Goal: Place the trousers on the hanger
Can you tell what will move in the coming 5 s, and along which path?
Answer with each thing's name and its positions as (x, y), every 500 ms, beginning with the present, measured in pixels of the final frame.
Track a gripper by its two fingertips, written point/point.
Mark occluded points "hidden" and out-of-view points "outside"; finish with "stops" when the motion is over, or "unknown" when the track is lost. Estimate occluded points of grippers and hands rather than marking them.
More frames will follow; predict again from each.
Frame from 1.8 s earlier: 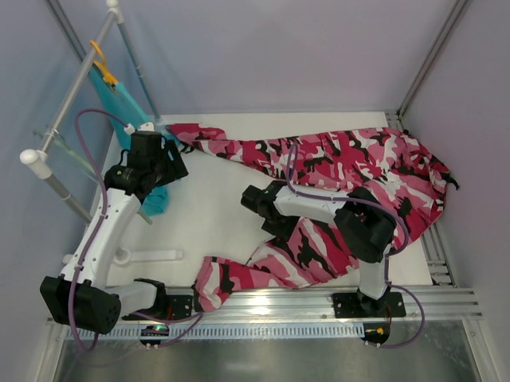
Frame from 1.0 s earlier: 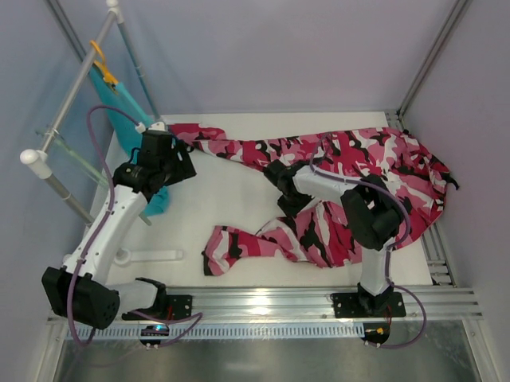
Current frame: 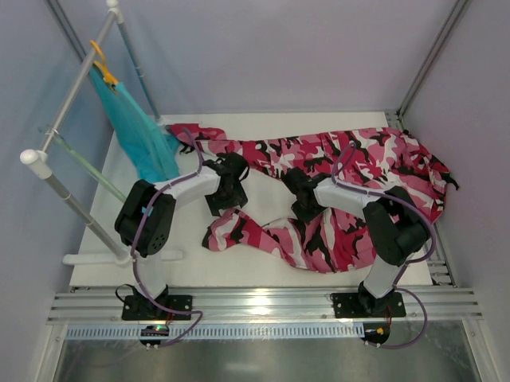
pink camouflage trousers: (343, 189) (343, 189) (344, 188) (345, 186) (339, 187) (335, 189) stops
robot's left gripper: (221, 214)/(240, 207) (225, 210)/(241, 203) (232, 209)/(233, 209) (214, 191)/(214, 191) (187, 228)/(194, 226) (208, 215)/(219, 211) (201, 242)/(213, 237) (201, 242)/(212, 237) (199, 242)/(211, 236) (194, 239)/(206, 232) (181, 215)/(194, 206)
robot's right gripper: (301, 219)/(301, 219) (301, 219)/(301, 219) (301, 219)/(301, 219) (303, 211)/(303, 211) (299, 201)/(300, 202) (280, 187)/(291, 193) (235, 200)/(247, 197) (229, 205)/(237, 200) (240, 193)/(240, 193) (225, 208)/(234, 202) (228, 204)/(228, 204)

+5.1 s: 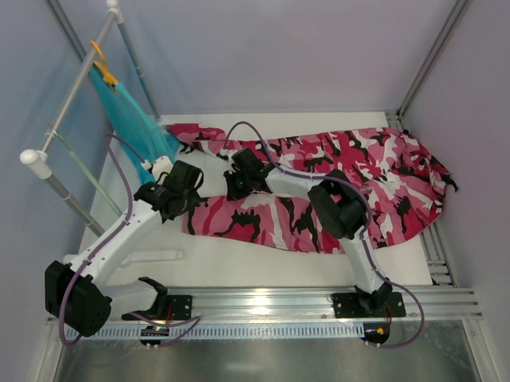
pale green hanger: (89, 175) (89, 175) (88, 173) (87, 172) (87, 172) (88, 173) (88, 175) (88, 176) (88, 174) (89, 172) (83, 161)
robot's left gripper: (178, 208)/(192, 199) (176, 214)/(191, 206) (198, 211)/(212, 204) (206, 217)/(218, 211) (182, 221)/(193, 214) (177, 222)/(188, 215) (171, 220)/(182, 212) (190, 205)/(205, 197) (216, 177)/(234, 171) (209, 168)/(227, 162) (203, 153)/(221, 144)
robot's right gripper: (229, 199)/(229, 199) (237, 197)/(237, 197) (255, 178)/(266, 180) (363, 195)/(372, 206) (393, 222)/(399, 236) (393, 235)/(394, 237) (392, 255)/(392, 255) (375, 208)/(383, 223) (357, 135)/(370, 144) (362, 150)/(366, 153) (388, 156)/(388, 157)

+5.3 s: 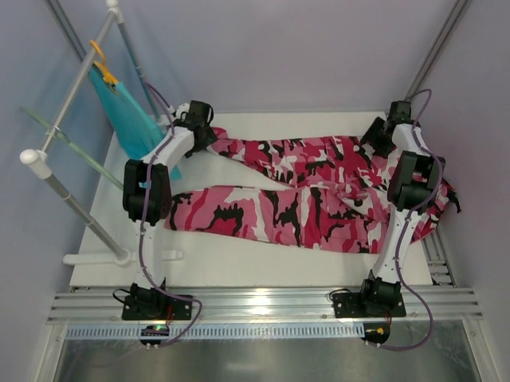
pale green hanger: (79, 153) (82, 162) (90, 177) stops
robot's left gripper: (193, 153)/(210, 143) (191, 157)/(207, 147) (193, 155)/(209, 142) (194, 148)/(206, 132) (200, 139)/(207, 125) (207, 132)/(207, 132) (205, 132)/(205, 132) (199, 130)/(199, 130) (194, 141)/(194, 141) (188, 145)/(188, 145) (189, 134)/(198, 130)
robot's right gripper: (359, 146)/(371, 154) (322, 144)/(336, 146) (342, 148)/(342, 148) (357, 153)/(357, 153) (359, 154)/(359, 154) (334, 148)/(346, 150) (319, 131)/(334, 131) (343, 147)/(347, 146) (351, 147)/(351, 147) (355, 157)/(355, 157) (355, 146)/(355, 146)

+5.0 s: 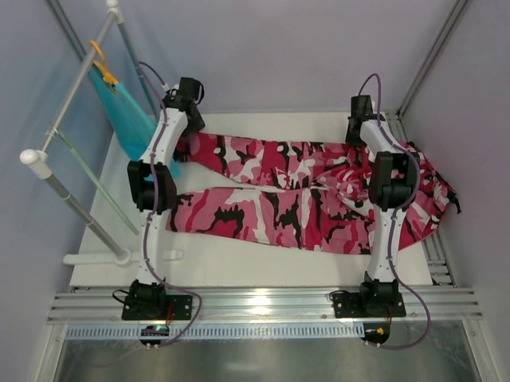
robot's left gripper: (189, 134)/(198, 130) (187, 143)/(202, 136) (189, 142)/(208, 134) (197, 138)/(200, 137) (201, 153)/(201, 153) (204, 142)/(204, 142) (198, 133)/(206, 130) (193, 144)/(205, 138) (192, 151)/(202, 145) (193, 153)/(194, 152) (184, 156)/(184, 156)
robot's right gripper: (355, 146)/(355, 146) (365, 141)/(365, 141) (367, 142)/(367, 142) (367, 145)/(367, 145) stops

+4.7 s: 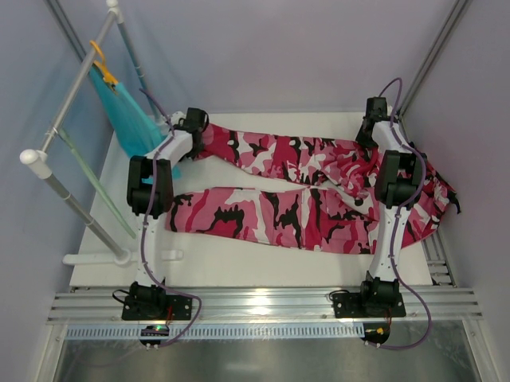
teal shirt on an orange hanger: (135, 126) (135, 127) (135, 128) (137, 130) (139, 135) stops
pale green hanger: (92, 178) (93, 178) (93, 178) (89, 180) (87, 172) (93, 162) (94, 163) (95, 165) stops
robot's left gripper: (192, 155)/(192, 154) (177, 156)/(177, 156) (169, 154)/(177, 150) (209, 158)/(233, 151) (233, 181)/(259, 177) (230, 194)/(255, 190) (234, 202)/(257, 197) stops
robot's right gripper: (363, 147)/(363, 147) (364, 147)/(364, 147) (358, 147)/(362, 148) (359, 149)/(377, 159) (376, 180)/(398, 199) (415, 197)/(429, 223) (433, 200)/(447, 223) (434, 198)/(450, 219) (439, 184)/(458, 201) (443, 187)/(461, 203) (450, 193)/(450, 193)

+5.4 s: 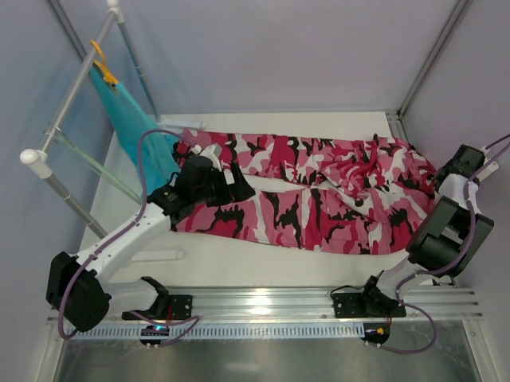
pink camouflage trousers: (319, 191) (322, 195) (325, 198) (325, 198) (325, 198) (327, 198) (329, 199) (330, 200) (331, 201) stops
teal shirt on an orange hanger: (140, 138) (140, 138) (140, 138) (141, 136) (141, 136) (140, 136) (139, 137) (136, 134) (133, 131) stops
pale green hanger: (96, 167) (91, 168) (85, 168) (86, 181) (88, 174) (84, 181) (80, 188) (88, 175) (101, 153) (109, 142) (109, 142)
robot's left gripper: (230, 197)/(254, 192) (212, 202)/(238, 195) (185, 224)/(205, 208) (178, 239)/(188, 220) (186, 226)/(187, 223) (177, 200)/(177, 200) (177, 179)/(177, 179) (184, 155)/(184, 155) (193, 153)/(193, 153) (197, 158)/(197, 158) (203, 163)/(203, 163)
robot's right gripper: (448, 198)/(448, 198) (468, 217)/(468, 217) (465, 220)/(465, 220) (461, 218)/(461, 218) (462, 219)/(462, 219) (475, 219)/(475, 219) (484, 219)/(484, 219) (483, 212)/(483, 212) (468, 204)/(468, 204) (451, 210)/(459, 228) (417, 247)/(423, 269)

